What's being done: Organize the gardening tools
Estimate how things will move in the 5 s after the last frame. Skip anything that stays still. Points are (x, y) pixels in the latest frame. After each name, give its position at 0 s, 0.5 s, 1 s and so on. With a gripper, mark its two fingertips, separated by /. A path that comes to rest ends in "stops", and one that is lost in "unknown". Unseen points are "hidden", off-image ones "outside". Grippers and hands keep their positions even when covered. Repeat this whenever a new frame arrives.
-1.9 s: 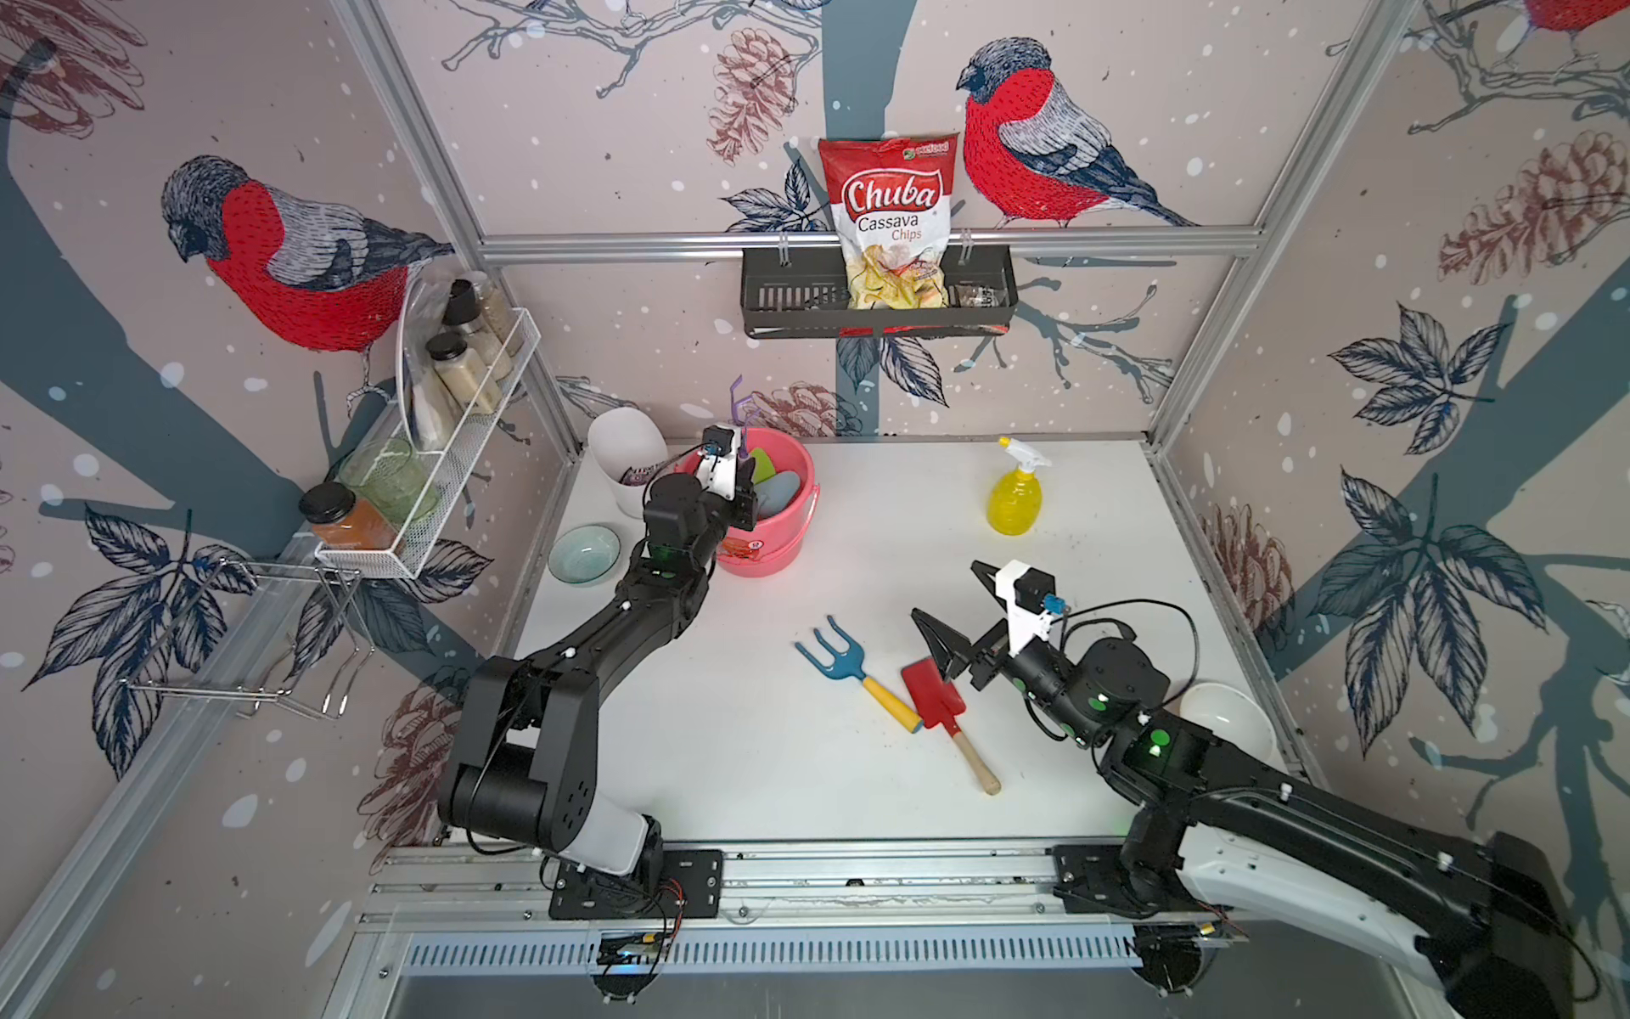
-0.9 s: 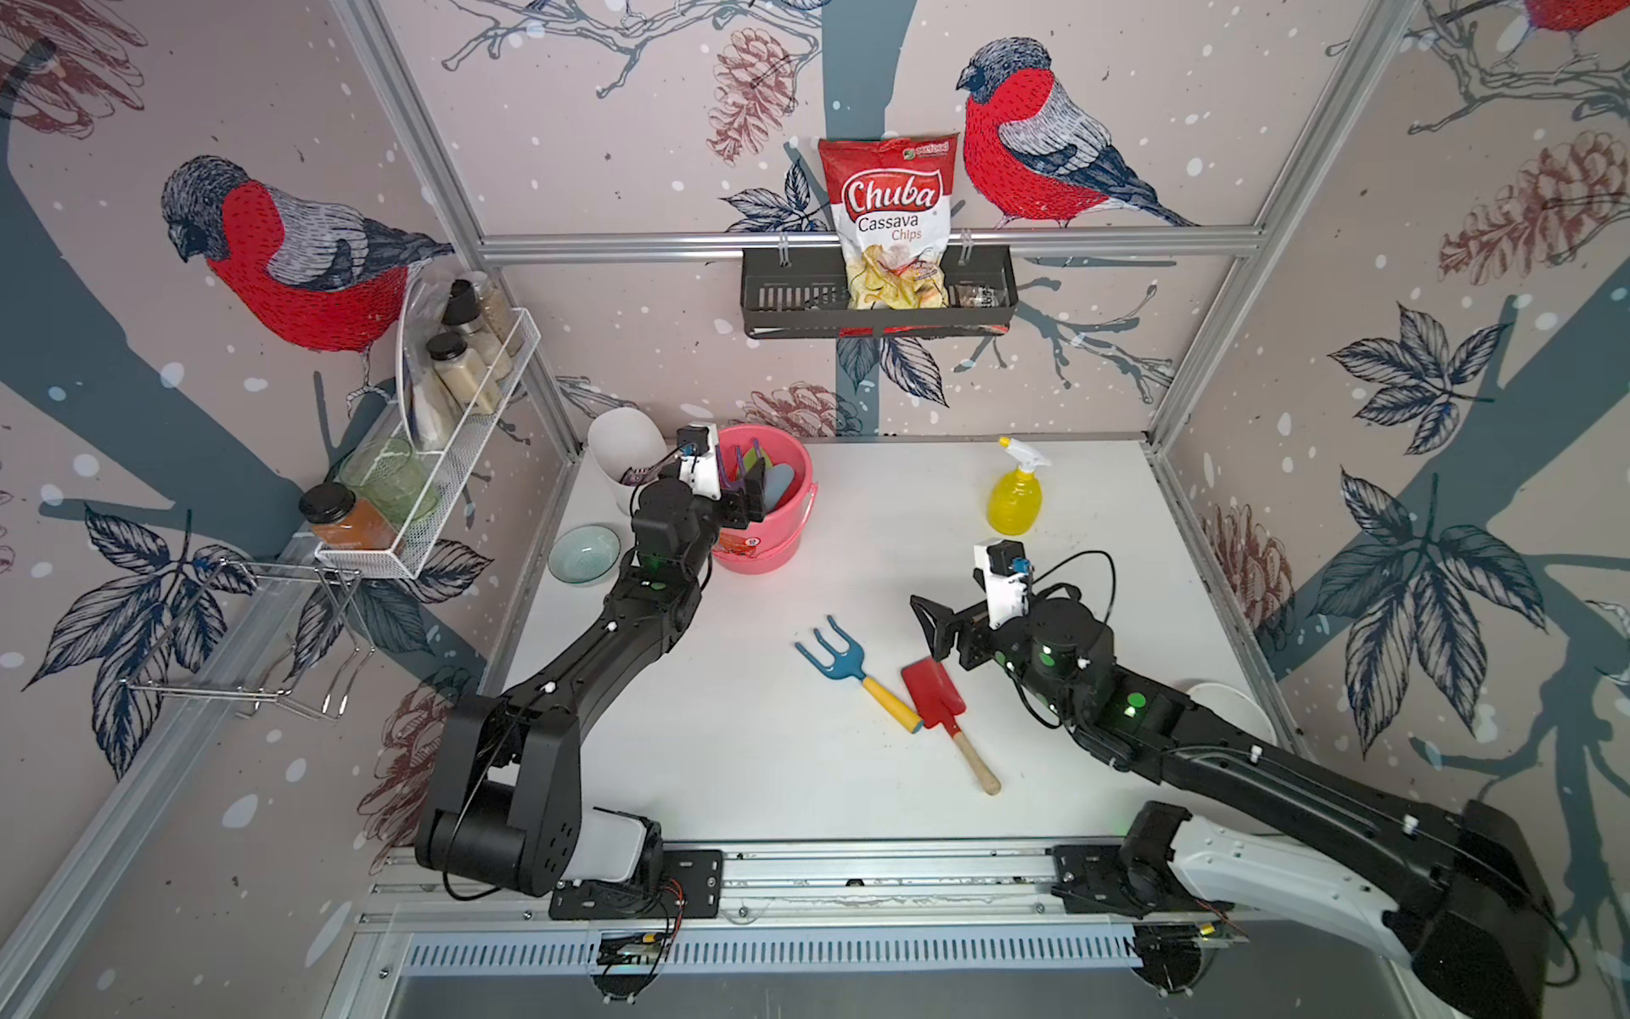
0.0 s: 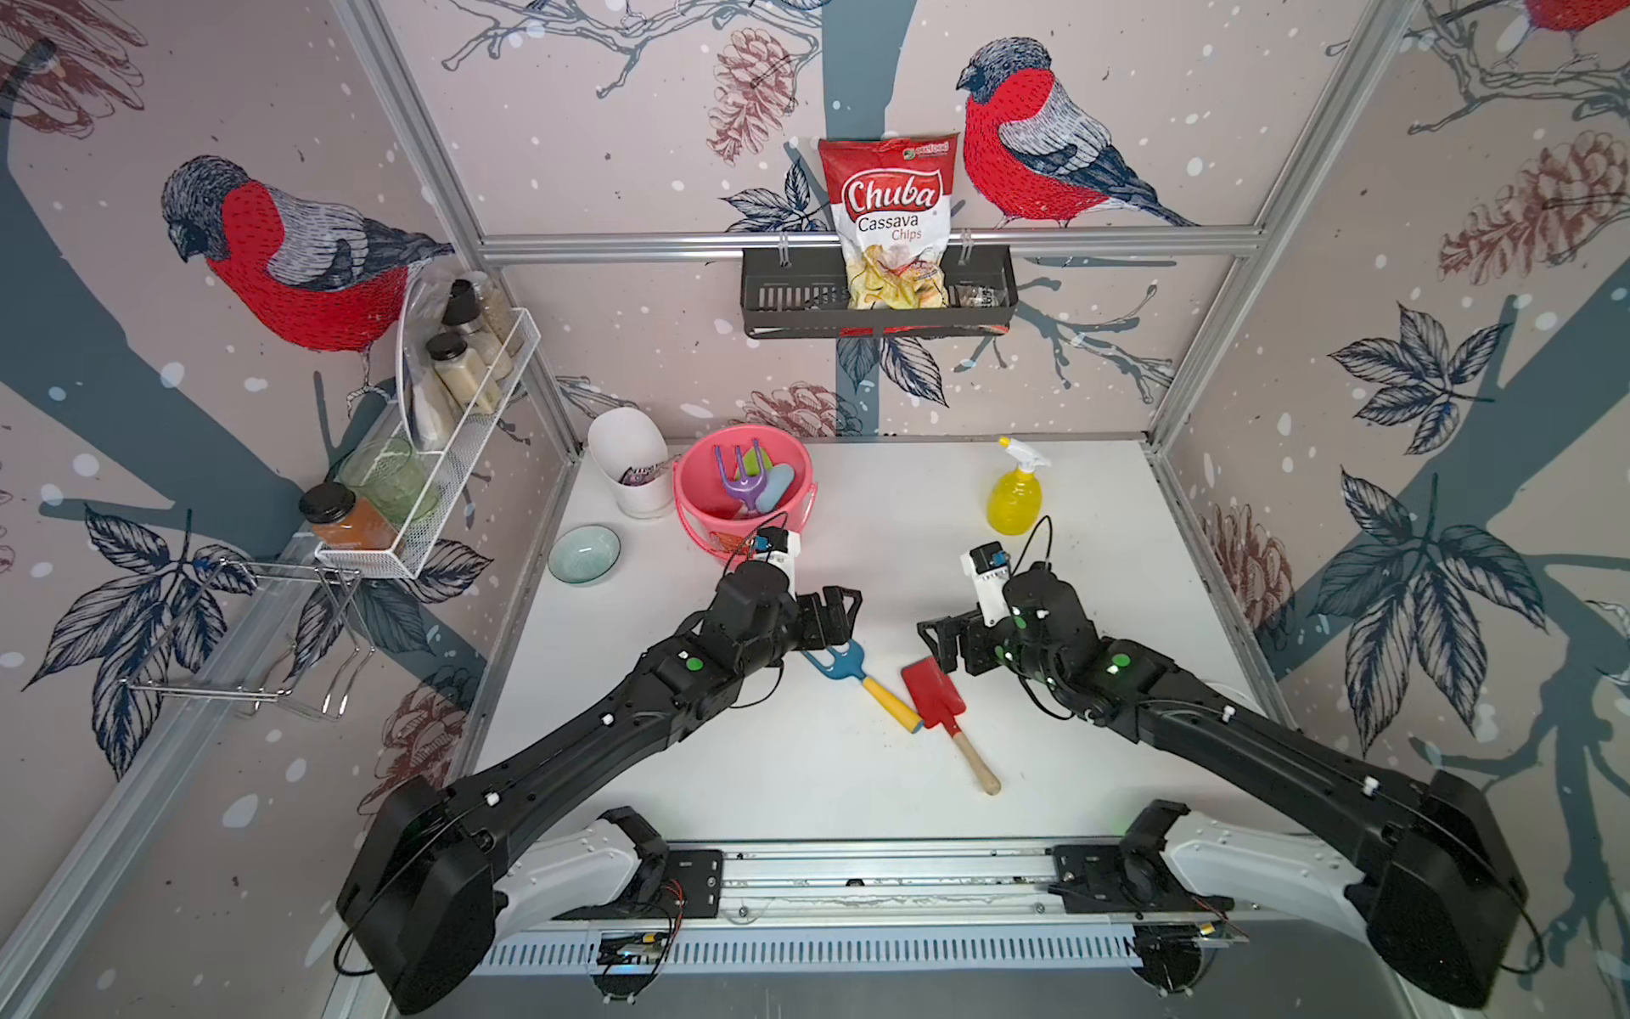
blue garden fork with yellow handle: (858, 675) (858, 675) (858, 675) (858, 676) (858, 678) (854, 680) (822, 533) (746, 426) (735, 446) (731, 472) (731, 476)
robot's left gripper: (809, 601)/(859, 596) (845, 672)/(885, 650) (863, 689)/(899, 670) (861, 705)/(896, 686) (860, 710)/(886, 698) (865, 706)/(875, 702) (843, 565)/(855, 563) (735, 442)/(747, 442) (729, 460)/(740, 460) (716, 474)/(752, 473) (697, 458)/(762, 457)
robot's right gripper: (922, 627)/(977, 607) (966, 611)/(1025, 603) (974, 612)/(1033, 607) (974, 613)/(1032, 608) (976, 610)/(1034, 606) (977, 610)/(1035, 607) (971, 619)/(1027, 617) (965, 619)/(1019, 616) (965, 618)/(1018, 615) (949, 632)/(1002, 627) (927, 679)/(984, 672)

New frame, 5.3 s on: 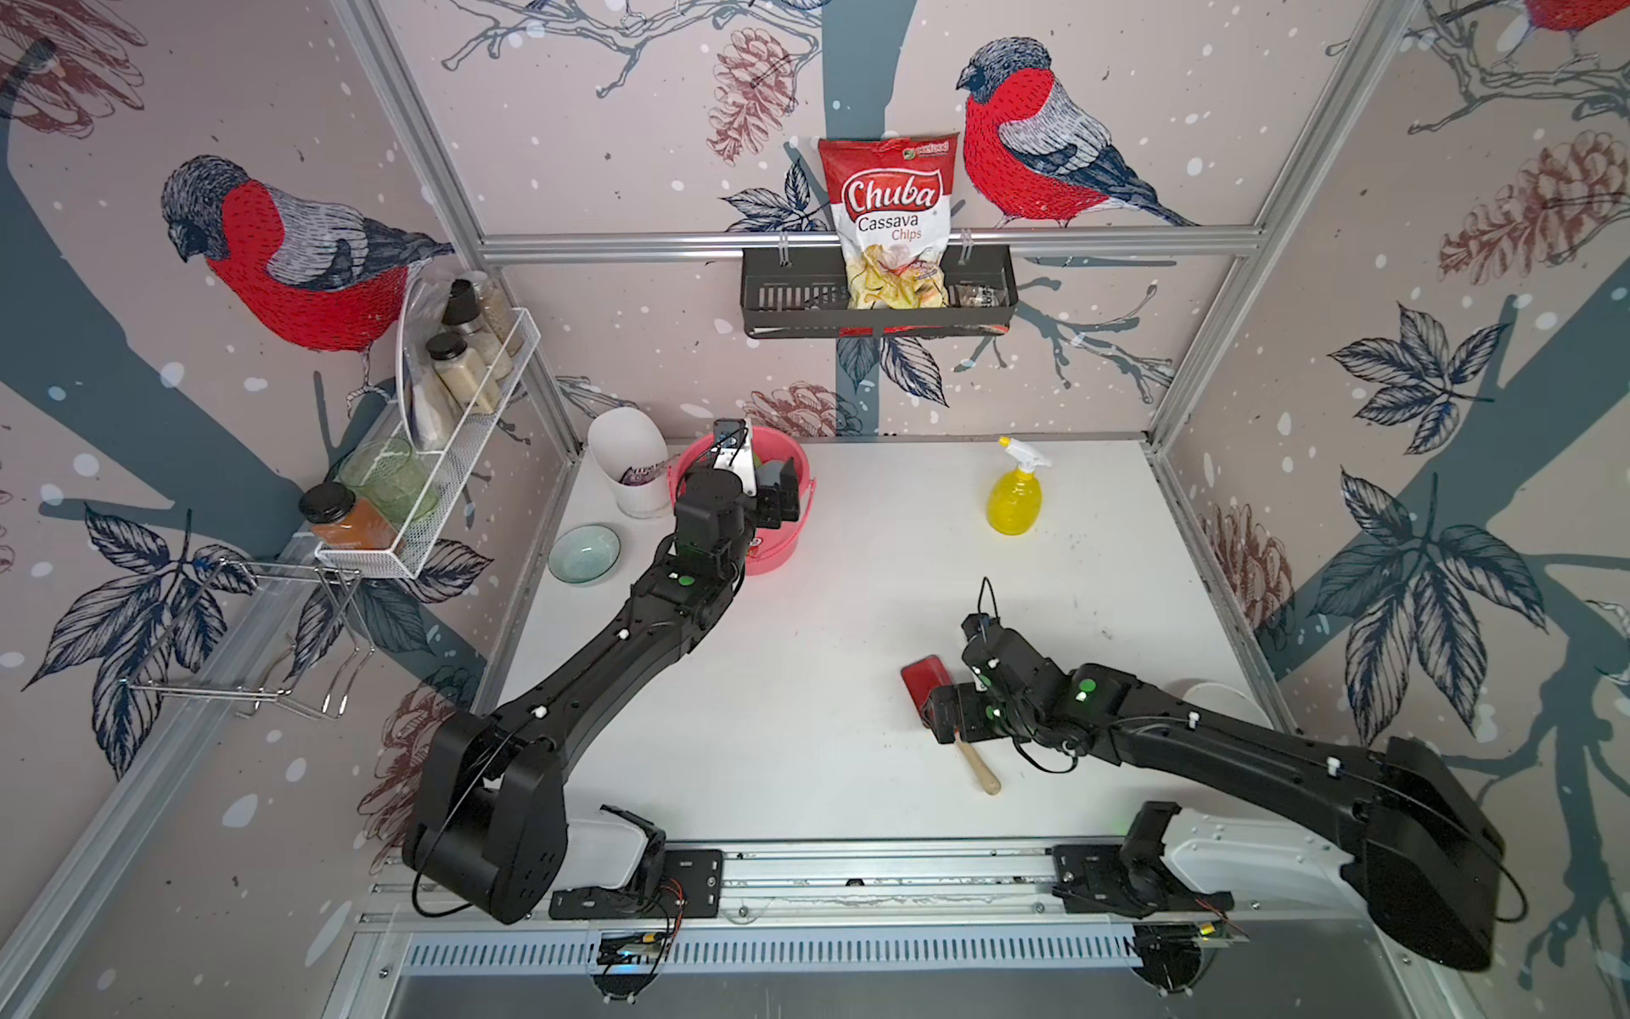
red shovel with wooden handle: (948, 716) (948, 716) (943, 688) (945, 636) (953, 559) (938, 528) (918, 524) (874, 494) (788, 431) (749, 414) (749, 442)
robot's left gripper: (724, 457)/(789, 461) (746, 501)/(808, 508) (744, 521)/(805, 527) (770, 549)/(824, 563) (855, 589)/(881, 621) (899, 595)/(912, 627) (925, 604)/(928, 614) (909, 581)/(915, 589) (794, 476)/(807, 479) (747, 463)/(760, 465) (745, 471)/(758, 472)
robot's right gripper: (925, 713)/(984, 706) (943, 748)/(976, 741) (952, 738)/(958, 737) (941, 649)/(950, 649) (942, 576)/(950, 575) (914, 548)/(921, 546) (900, 552)/(907, 548) (898, 564)/(947, 540) (943, 567)/(992, 550) (963, 573)/(1012, 557) (961, 573)/(1011, 559)

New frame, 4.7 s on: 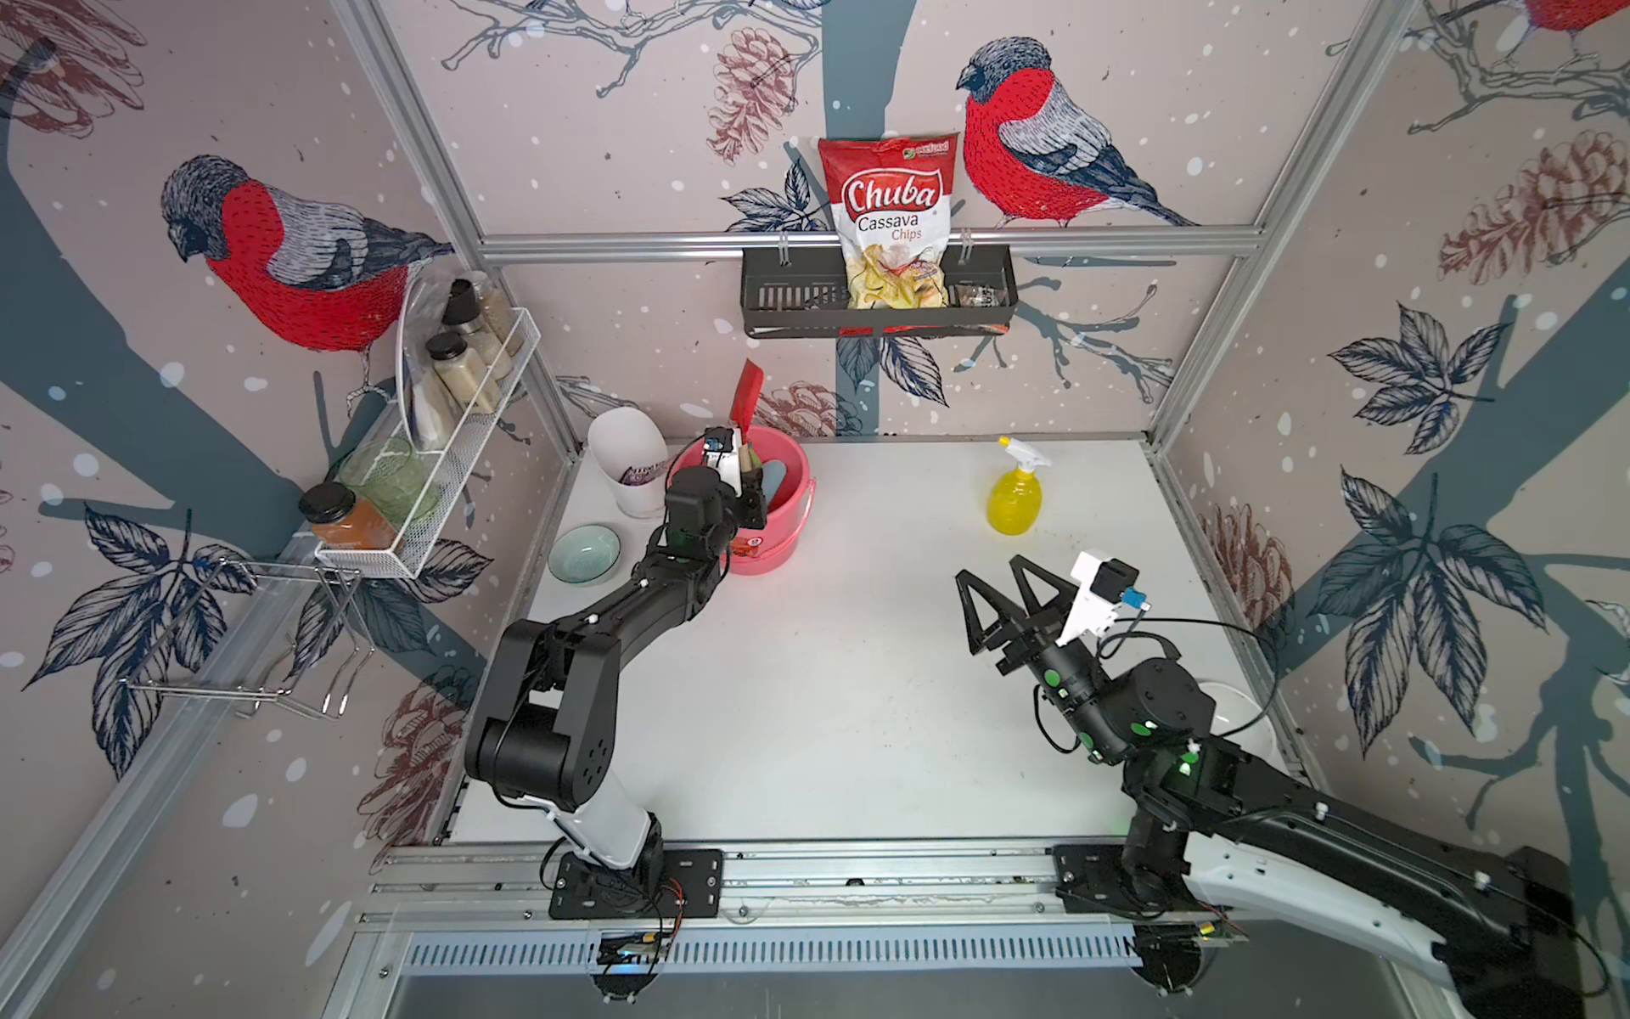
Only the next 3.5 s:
red shovel with wooden handle: (744, 420) (755, 460) (768, 480) stops
robot's left gripper: (747, 470)/(759, 471) (742, 471)/(759, 472) (714, 462)/(773, 466) (683, 500)/(748, 503) (669, 574)/(733, 580) (635, 582)/(698, 579) (628, 585)/(690, 579) (625, 576)/(687, 568)
robot's right gripper: (963, 574)/(1012, 559) (962, 573)/(1012, 559) (963, 575)/(1013, 561) (1038, 537)/(1101, 551) (1055, 559)/(1122, 577) (1094, 574)/(1163, 596) stops

